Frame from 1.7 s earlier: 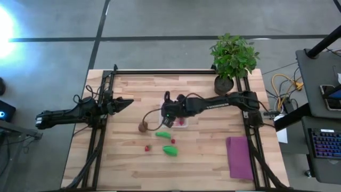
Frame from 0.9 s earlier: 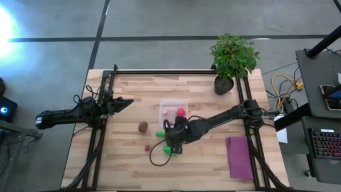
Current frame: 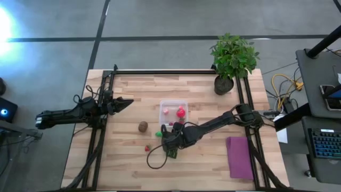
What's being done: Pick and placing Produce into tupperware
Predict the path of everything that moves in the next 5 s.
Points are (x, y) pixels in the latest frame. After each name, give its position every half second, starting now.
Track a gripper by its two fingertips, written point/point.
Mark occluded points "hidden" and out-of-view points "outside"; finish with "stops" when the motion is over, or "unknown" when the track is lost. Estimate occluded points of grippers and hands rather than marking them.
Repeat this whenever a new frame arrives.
robot's right gripper: (168, 144)/(170, 137) (168, 144)/(170, 138) (169, 144)/(171, 139) (172, 142)/(174, 136) (175, 144)/(177, 137) (177, 144)/(178, 138) (177, 144)/(178, 139) (177, 143)/(178, 140) (168, 124)/(170, 121) (169, 115)/(173, 110) (166, 136)/(168, 127)

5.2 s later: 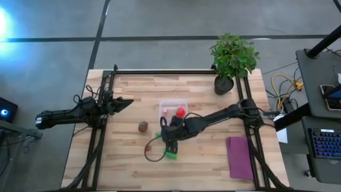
robot's right gripper: (167, 140)/(168, 132) (162, 140)/(164, 132) (163, 136)/(166, 129) (164, 134)/(167, 126) (153, 133)/(156, 125) (155, 125)/(160, 116) (175, 154)/(177, 144) (175, 161)/(178, 152) (172, 160)/(175, 151) (169, 156)/(172, 147) (169, 156)/(172, 147)

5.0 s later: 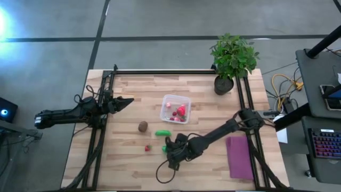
green oval fruit: (169, 150) (169, 148) (169, 147) (167, 124) hidden hidden hidden (172, 109) stops
robot's left gripper: (134, 100)/(132, 101) (134, 100)/(132, 101) (134, 100)/(132, 101) (134, 100)/(132, 101) (134, 100)/(132, 101) (134, 99)/(132, 101) (132, 94)/(131, 96) (130, 95)/(128, 97) (134, 113)/(134, 118) (135, 116)/(136, 121) (139, 116)/(143, 119)
robot's right gripper: (169, 156)/(172, 147) (168, 153)/(172, 144) (168, 152)/(171, 145) (170, 119)/(175, 113) (174, 108)/(180, 101) (169, 114)/(172, 103) (169, 107)/(174, 98) (170, 108)/(177, 99) (185, 117)/(192, 108) (192, 118)/(200, 110) (195, 120)/(203, 113)

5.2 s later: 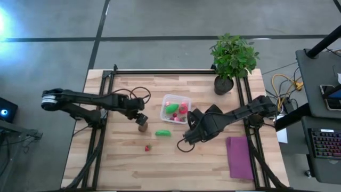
robot's left gripper: (140, 117)/(144, 120) (140, 121)/(145, 124) (149, 121)/(153, 124) (143, 115)/(147, 118) (138, 120)/(141, 126) (143, 123)/(140, 131) (142, 125)/(138, 133) (144, 126)/(140, 133) (143, 125)/(139, 132) (149, 119)/(147, 127) (170, 103)/(170, 111)
robot's right gripper: (197, 121)/(204, 113) (203, 119)/(210, 111) (203, 117)/(211, 109) (204, 117)/(211, 109) (205, 116)/(212, 109) (206, 116)/(213, 109) (206, 116)/(214, 109) (206, 117)/(213, 110) stops

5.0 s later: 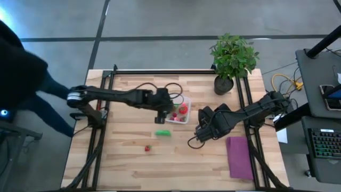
robot's left gripper: (170, 103)/(170, 111) (172, 101)/(172, 110) (173, 99)/(175, 107) (172, 101)/(175, 111) (157, 123)/(155, 134) (147, 131)/(151, 140) (145, 146)/(149, 156) (144, 143)/(148, 153) (148, 145)/(153, 154) (148, 148)/(150, 152) (155, 141)/(157, 144)
robot's right gripper: (204, 118)/(212, 112) (204, 118)/(212, 112) (204, 119)/(211, 112) (204, 119)/(211, 112) (204, 120)/(211, 113) (204, 122)/(211, 114) (206, 125)/(211, 116) (208, 126)/(214, 118) stops

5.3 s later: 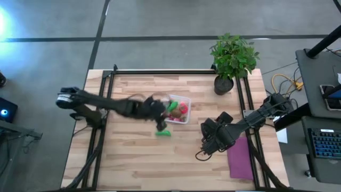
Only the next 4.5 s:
green pea pod: (163, 133) (163, 133) (163, 133) (163, 133) (164, 133) (167, 130) (173, 108) (168, 112) stops
robot's left gripper: (165, 112)/(167, 116) (166, 110)/(170, 118) (163, 132)/(162, 140) (164, 131)/(164, 138) (165, 130)/(166, 137) (169, 130)/(170, 133) (172, 105)/(174, 109) (172, 106)/(175, 114) (155, 95)/(155, 104) (139, 117)/(131, 127)
robot's right gripper: (208, 128)/(214, 120) (208, 129)/(215, 122) (209, 129)/(215, 121) (209, 130)/(215, 122) (209, 130)/(215, 122) (209, 130)/(215, 122) (208, 130)/(214, 122) (209, 131)/(215, 123) (204, 117)/(208, 107) (206, 127)/(208, 115)

